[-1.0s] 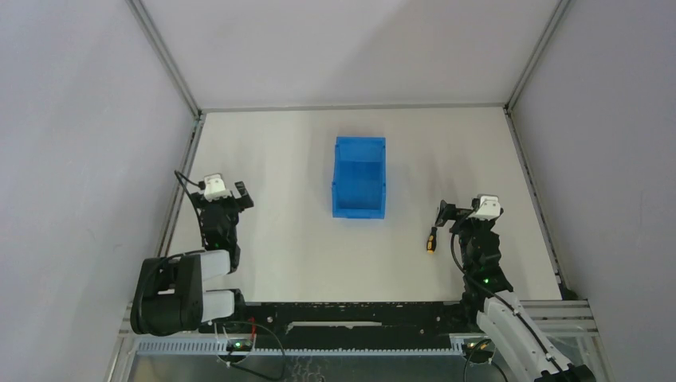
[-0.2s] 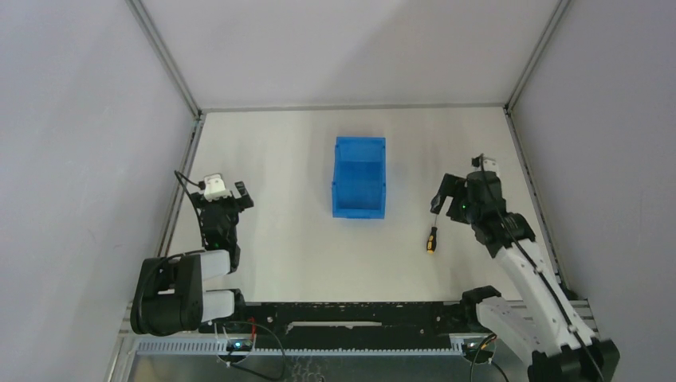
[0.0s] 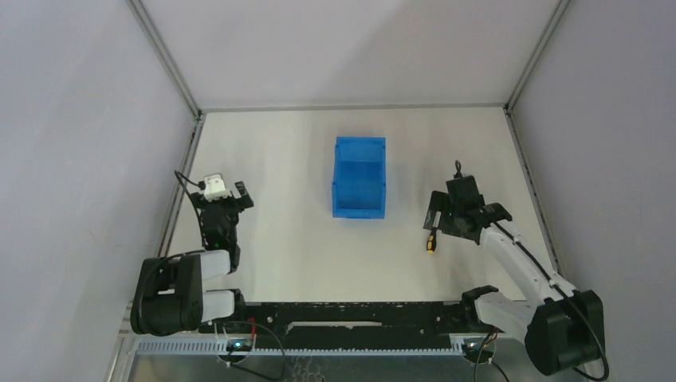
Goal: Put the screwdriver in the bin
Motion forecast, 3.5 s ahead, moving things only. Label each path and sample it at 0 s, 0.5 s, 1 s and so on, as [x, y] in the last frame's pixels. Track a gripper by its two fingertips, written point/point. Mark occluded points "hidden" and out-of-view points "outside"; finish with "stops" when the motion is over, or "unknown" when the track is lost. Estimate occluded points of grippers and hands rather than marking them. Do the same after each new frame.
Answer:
black and yellow screwdriver: [433, 234] [438, 233] [442, 214] [406, 161] [368, 160] [360, 184] [350, 188] [345, 188]
right gripper: [427, 228]/[457, 233] [433, 238]/[445, 240] [436, 223]/[445, 225] [398, 173]/[409, 175] [363, 170]/[372, 170] [355, 191]/[365, 192] [350, 182]/[374, 184] [384, 144]/[416, 149]

